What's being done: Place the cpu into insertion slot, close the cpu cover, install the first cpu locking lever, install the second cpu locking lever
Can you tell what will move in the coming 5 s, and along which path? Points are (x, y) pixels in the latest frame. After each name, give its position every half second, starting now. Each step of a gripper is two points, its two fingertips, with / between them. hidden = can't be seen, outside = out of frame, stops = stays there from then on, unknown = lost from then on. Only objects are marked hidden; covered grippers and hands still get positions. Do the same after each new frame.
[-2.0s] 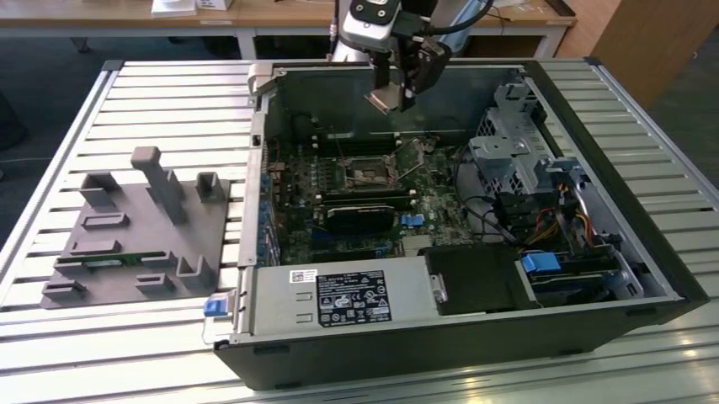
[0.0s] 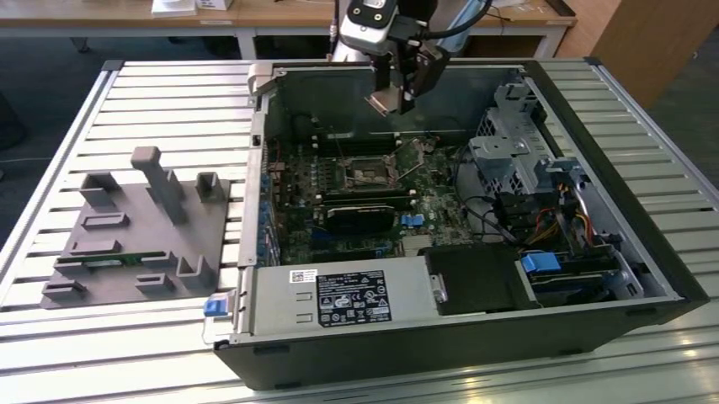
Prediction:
square silver CPU chip: (385, 101) (385, 102) (385, 103) (385, 105) (385, 108) (385, 110) (384, 112) stops
gripper: (402, 121)/(382, 102) (402, 122)/(382, 103) (402, 123)/(383, 104) (401, 126)/(384, 106) (400, 129)/(385, 109) (399, 132)/(387, 111) (398, 134)/(388, 112) stops

